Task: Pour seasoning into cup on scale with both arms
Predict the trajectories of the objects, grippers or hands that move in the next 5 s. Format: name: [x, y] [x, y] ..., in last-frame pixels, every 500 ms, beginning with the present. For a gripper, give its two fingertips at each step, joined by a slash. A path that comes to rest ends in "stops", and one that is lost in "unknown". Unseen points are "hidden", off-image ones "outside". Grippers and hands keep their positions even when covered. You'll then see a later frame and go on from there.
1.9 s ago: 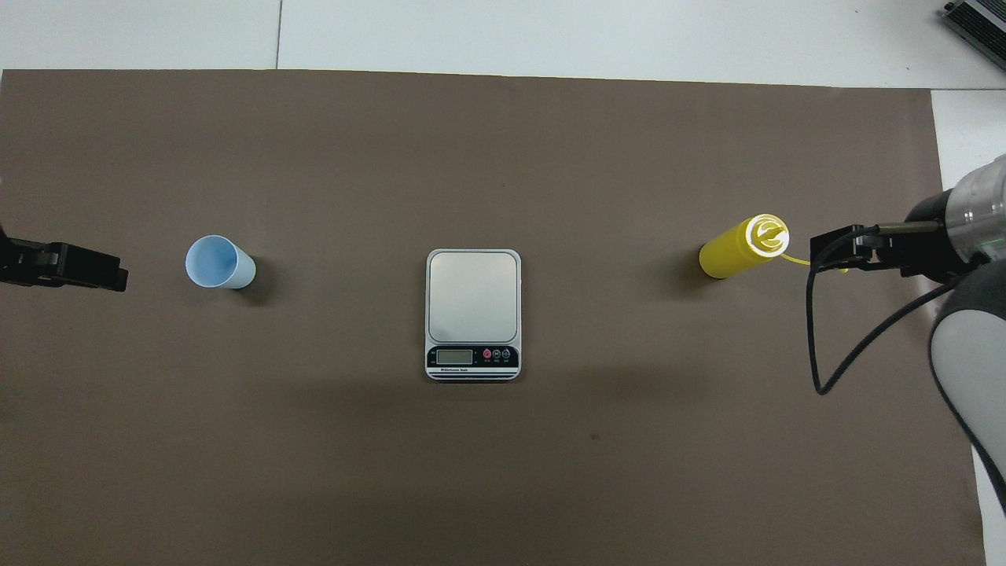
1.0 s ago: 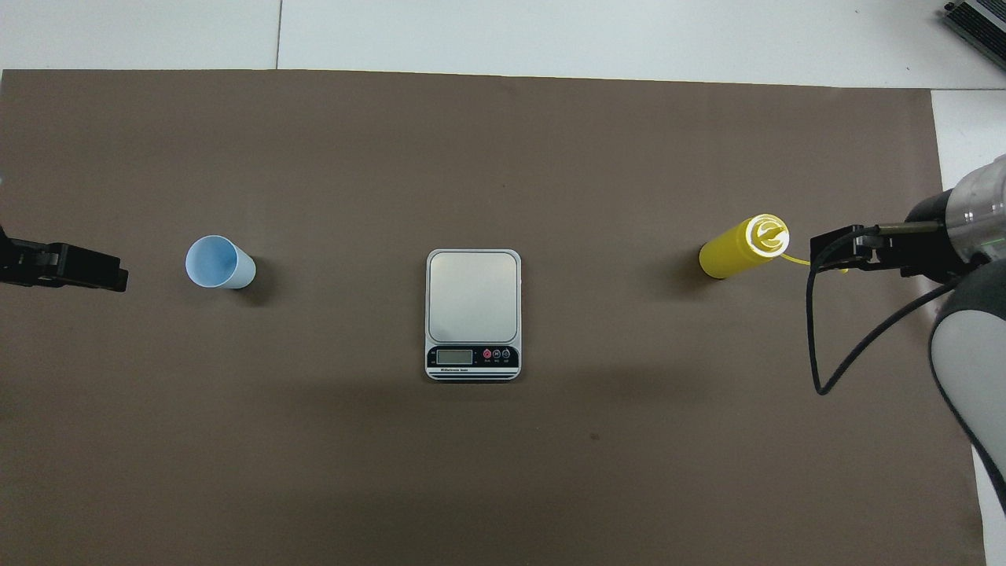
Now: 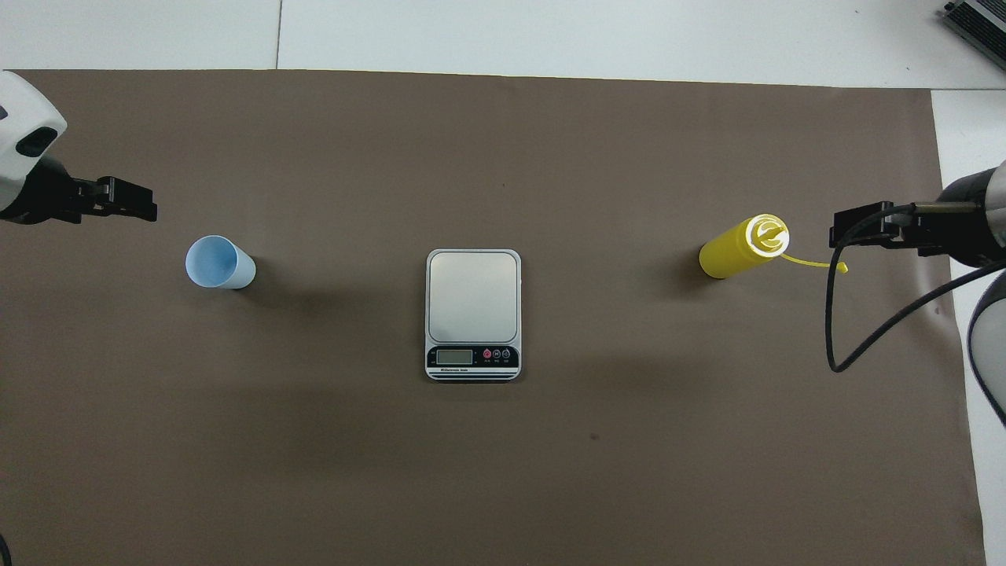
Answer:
light blue cup: [220, 263] [220, 263] [221, 263] [224, 259] [206, 231] [250, 218] [368, 240] [448, 265] [472, 278] stops
robot's left gripper: [146, 210]/[73, 213] [185, 237]/[122, 241] [214, 255]/[157, 260] [215, 259]/[197, 260] [188, 235]/[186, 235] [215, 218]/[212, 218] [358, 240]/[356, 240] [436, 266]/[433, 266] [451, 280]/[449, 281] [451, 280]/[448, 280] [465, 278]/[432, 282]

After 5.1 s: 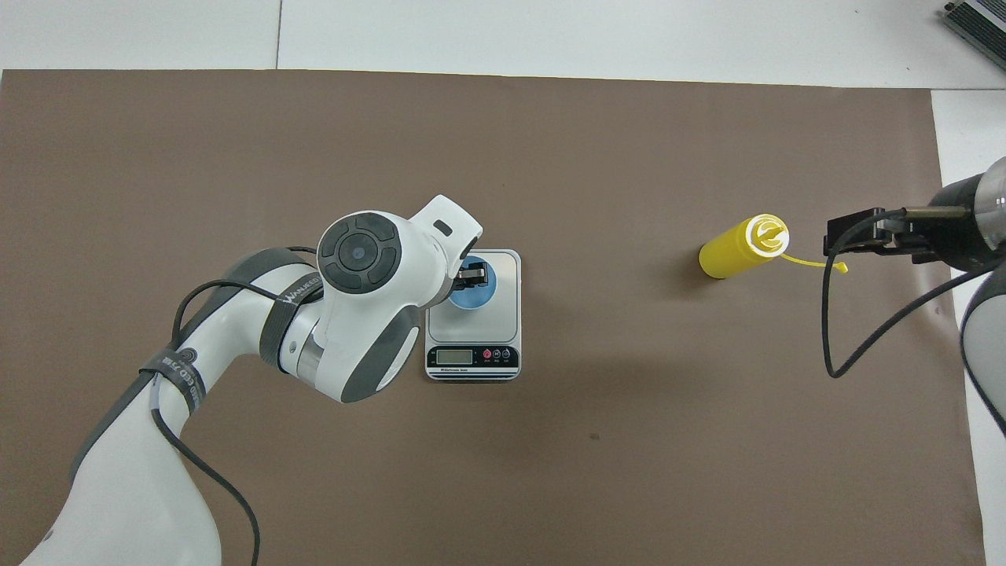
robot's left gripper: [468, 277]/[429, 281] [413, 238]/[349, 249] [307, 230]/[234, 229] [203, 244]/[124, 237] [164, 255]/[78, 247] [160, 255]/[75, 249] [141, 260]/[57, 257] stops
robot's right gripper: [916, 251]/[831, 244] [916, 251]/[831, 244] [916, 251]/[831, 244] [916, 251]/[831, 244] [916, 251]/[831, 244] [916, 251]/[831, 244] [916, 251]/[831, 244] [916, 251]/[831, 244] [916, 251]/[831, 244] [918, 254]/[833, 247] [928, 260]/[848, 259]

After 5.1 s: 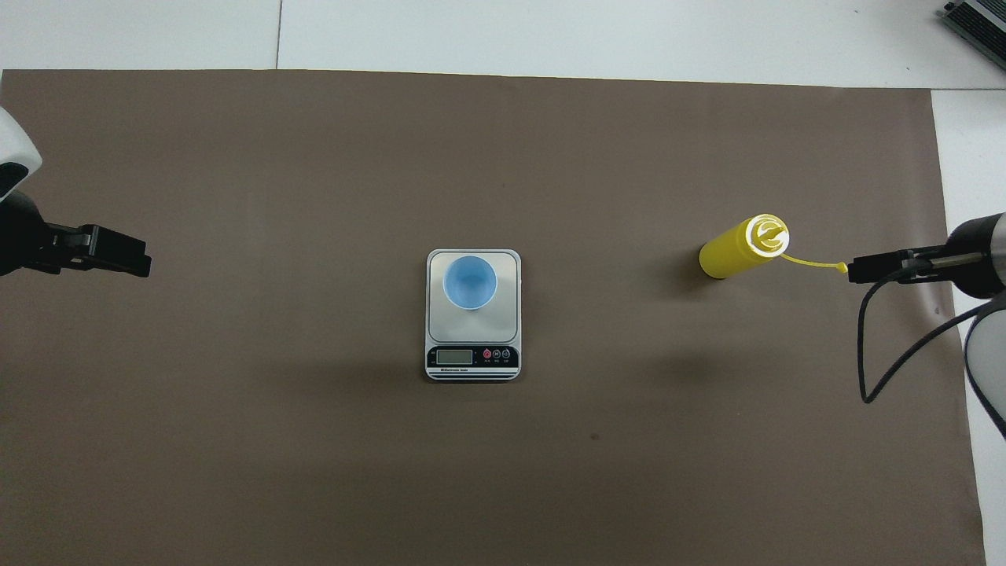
yellow squeeze bottle: [744, 247] [744, 247] [744, 247] [743, 246] [743, 245] [744, 241] [741, 228] [740, 204] [742, 174] [714, 167] [657, 171]
robot's right gripper: [932, 265]/[857, 269] [903, 273]/[849, 294] [844, 268]/[804, 301] [784, 249]/[748, 287] [760, 240]/[723, 277] [754, 225]/[717, 260] [741, 215]/[717, 238] [723, 192]/[703, 213] [737, 160]/[719, 186] [720, 149]/[706, 180] [677, 155]/[666, 188]

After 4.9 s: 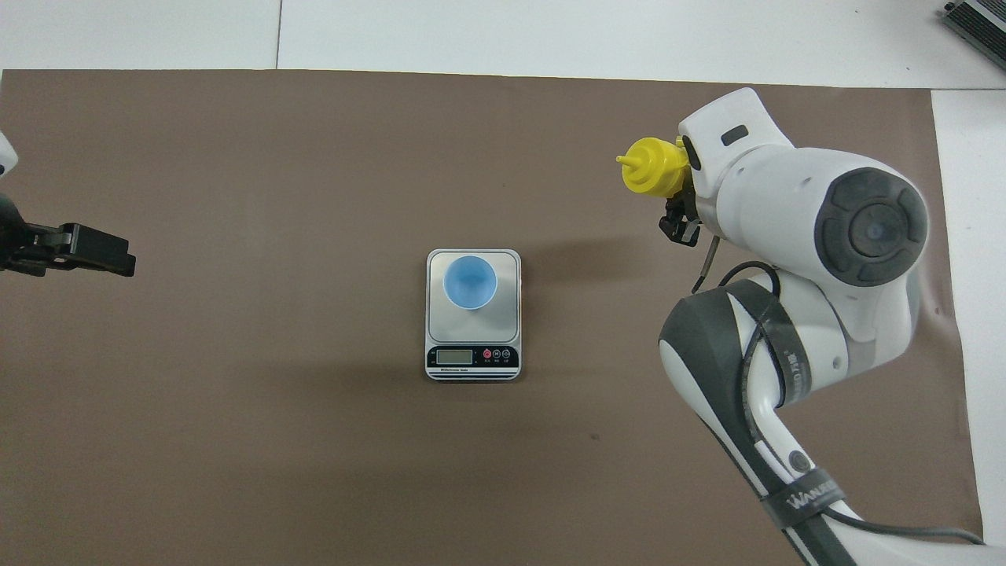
yellow squeeze bottle: [663, 170] [631, 177] [605, 191] [567, 212] [551, 217] [548, 215] [552, 204] [563, 194] [591, 194] [647, 185] [739, 159]
robot's right gripper: [684, 154]/[672, 187] [631, 158]/[628, 191] [587, 172]/[593, 201] [546, 199]/[559, 224] [540, 198]/[556, 222] [531, 201]/[550, 223] [530, 198]/[550, 220] [544, 177]/[560, 201] [571, 174]/[576, 204] [644, 159]/[631, 192] [734, 147]/[715, 178]

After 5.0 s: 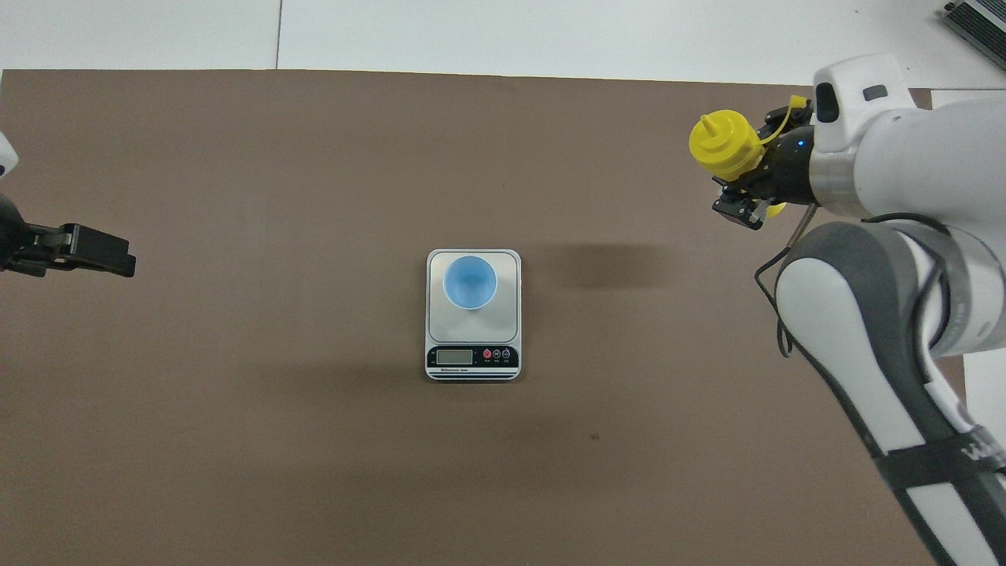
yellow squeeze bottle: [739, 159] [778, 171] [769, 214] [767, 247] [767, 261] [769, 265] [775, 272] stops
robot's right gripper: [734, 147]/[715, 178] [768, 159]/[749, 184] [758, 198]/[740, 219] [760, 231]/[742, 251] [770, 238]/[738, 273] [772, 241]/[737, 281] [805, 261]/[772, 305] [855, 273]/[823, 319] [932, 242]/[893, 294] [962, 221]/[906, 268] [937, 228]/[863, 239]

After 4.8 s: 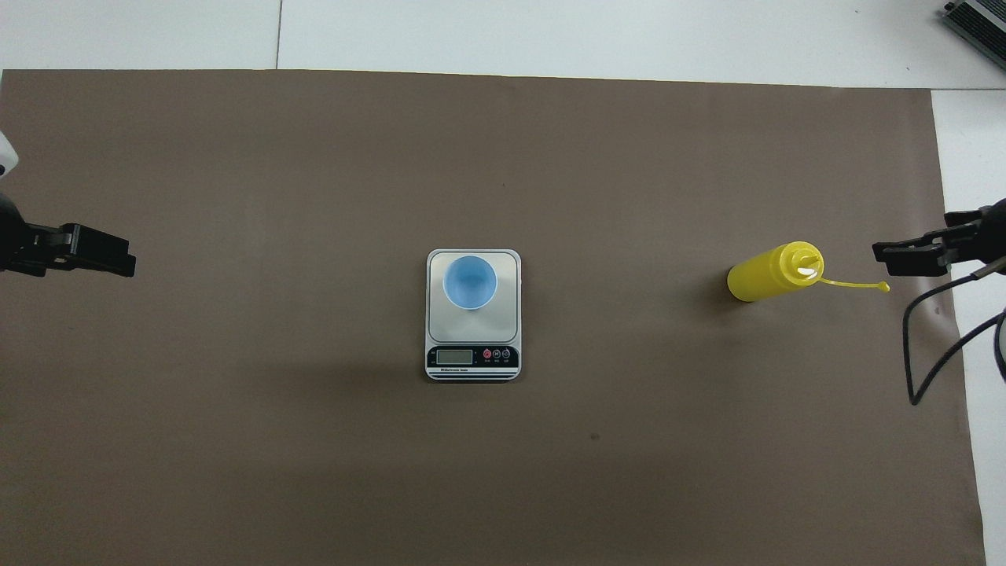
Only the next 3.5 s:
robot's right gripper: [951, 219]/[882, 248] [923, 235]/[842, 239] [933, 245]/[840, 240] [931, 253]/[844, 240] stops

